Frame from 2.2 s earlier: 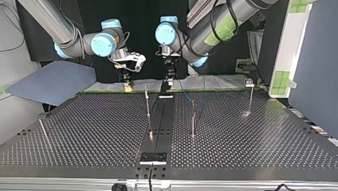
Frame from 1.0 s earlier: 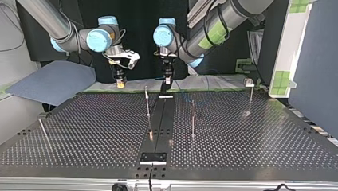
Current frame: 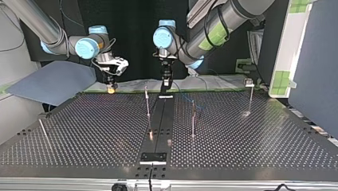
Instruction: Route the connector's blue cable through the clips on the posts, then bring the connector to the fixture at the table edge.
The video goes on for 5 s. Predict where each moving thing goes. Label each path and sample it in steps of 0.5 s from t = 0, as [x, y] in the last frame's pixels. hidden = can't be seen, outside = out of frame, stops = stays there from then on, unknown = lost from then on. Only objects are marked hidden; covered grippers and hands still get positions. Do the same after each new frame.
blue cable: [179, 92] [177, 92] [176, 91] [175, 93] [175, 94] [175, 97] [174, 98] stops
small cable connector: [113, 88] [108, 88] [107, 88] [106, 88] [105, 90] [107, 92] [105, 97] [104, 98] [105, 99] [107, 99] [106, 102]
robot's left gripper: [167, 85] [166, 86] [164, 91] [165, 95] [166, 99] [168, 104] [171, 107] [170, 107] [169, 106] [168, 108] [167, 110]
robot's right gripper: [113, 89] [108, 89] [106, 89] [106, 89] [105, 91] [107, 94] [105, 98] [103, 100] [105, 100] [107, 100] [106, 104]

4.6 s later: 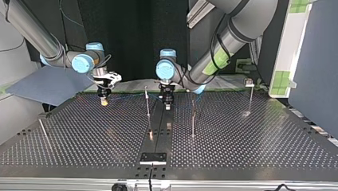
blue cable: [174, 99] [173, 100] [173, 100] [174, 100] [175, 99] [177, 98] [178, 97] [178, 96] stops
small cable connector: [107, 99] [106, 102] [107, 104] [110, 103] [111, 102] [112, 102] stops
robot's left gripper: [168, 109] [167, 111] [166, 111] [166, 111] [166, 109] [163, 104] [164, 102] [160, 93] [159, 91] [154, 87] [150, 82]
robot's right gripper: [106, 101] [106, 105] [107, 106] [109, 105] [111, 104] [111, 104] stops

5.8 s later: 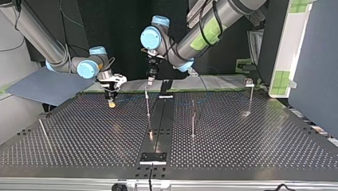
robot's left gripper: [151, 82] [153, 81] [154, 80] [154, 80] [155, 80] [156, 77] [159, 75] [161, 66] [173, 58] [179, 47] [184, 41]

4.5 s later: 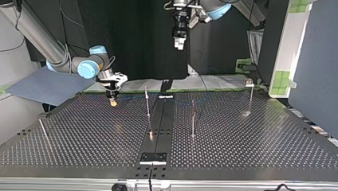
blue cable: [181, 95] [179, 95] [175, 95] [170, 95] [163, 95] [159, 94] [155, 93] [159, 93] stops
small cable connector: [116, 100] [110, 102] [99, 104] [85, 108] [63, 113] [45, 116] [33, 112] [43, 109] [49, 108] [45, 107] [41, 105]
robot's left gripper: [179, 47] [184, 41] [192, 32] [193, 32] [194, 32] [195, 32] [197, 32] [198, 32] [201, 32] stops
robot's right gripper: [116, 101] [112, 102] [99, 105] [83, 109] [61, 115] [44, 118] [31, 114] [39, 111] [48, 110] [44, 109] [38, 107]

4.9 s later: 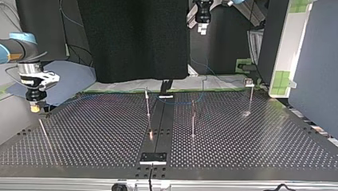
small cable connector: [41, 105] [44, 105] [46, 107] [46, 109] [45, 110] [47, 110] stops
robot's right gripper: [39, 107] [40, 107] [45, 109] [44, 112] [43, 113] [45, 113] stops

